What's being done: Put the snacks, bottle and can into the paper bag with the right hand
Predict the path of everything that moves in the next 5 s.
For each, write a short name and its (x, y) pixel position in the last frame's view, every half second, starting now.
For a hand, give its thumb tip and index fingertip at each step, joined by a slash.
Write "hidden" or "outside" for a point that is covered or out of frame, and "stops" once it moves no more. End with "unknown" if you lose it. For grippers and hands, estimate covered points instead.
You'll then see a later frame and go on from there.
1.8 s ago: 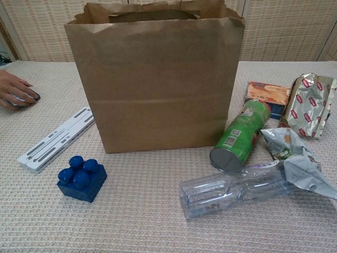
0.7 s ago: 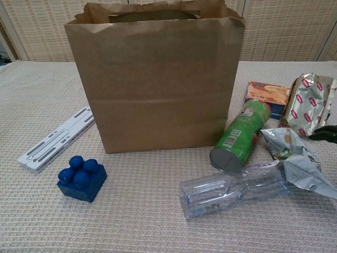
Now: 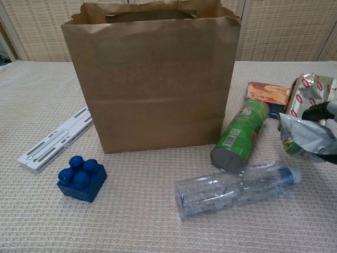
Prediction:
crumpled silver and green snack bag: (308, 139) hidden hidden (168, 4) hidden hidden hidden hidden hidden hidden hidden
clear plastic bottle: (235, 189) (235, 189) (235, 189) (235, 189) (235, 189) (235, 189) (235, 189) (235, 189) (250, 181) (262, 91) (247, 18)
right robot hand: (318, 155)/(303, 118) outside outside (182, 16)/(164, 11) outside (336, 116)/(311, 73) (329, 177)/(273, 121) (274, 220)/(209, 160) (235, 203)/(196, 162) (235, 102)/(221, 72) outside

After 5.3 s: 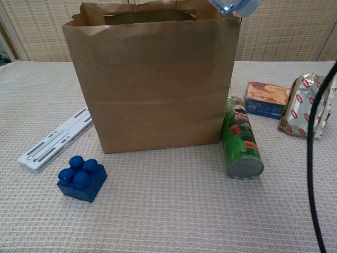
clear plastic bottle: (231, 2) (185, 8) hidden hidden hidden hidden hidden hidden hidden hidden hidden
foil snack packet with red logos: (308, 106) (308, 106) (308, 106) (308, 106) (307, 107) (306, 112) (312, 103) (316, 35) (272, 3) (202, 7) hidden
right robot hand: outside (134, 2)/(145, 0) outside (323, 52)/(312, 1) (318, 95)/(305, 45) (294, 108)/(290, 81) (303, 76)/(307, 73) outside outside outside outside

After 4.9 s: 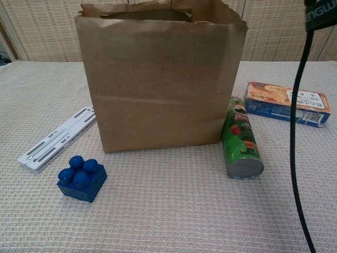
orange and blue cookie box: (287, 104) (287, 104) (287, 104) (287, 104) (283, 104) (281, 89) (285, 65) hidden (140, 13) hidden hidden
right robot hand: outside outside (335, 98)/(328, 49) (311, 116)/(304, 73) (285, 119)/(284, 84) (275, 99)/(279, 70) (280, 76)/(286, 45) outside (151, 24)/(153, 3) outside outside

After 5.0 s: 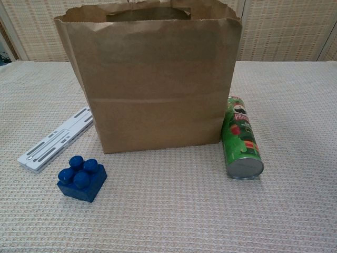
green Pringles can: (241, 139) (241, 139) (241, 139) (245, 137) (254, 134) (279, 67) hidden (124, 12) (144, 11) hidden (179, 59)
right robot hand: outside (323, 131)/(253, 84) (294, 163)/(225, 130) (279, 157)/(220, 133) (281, 157)/(235, 141) (306, 95)/(257, 72) outside (142, 23)/(108, 5) (162, 16)/(130, 1) (192, 12)/(150, 0) (286, 1)/(258, 0)

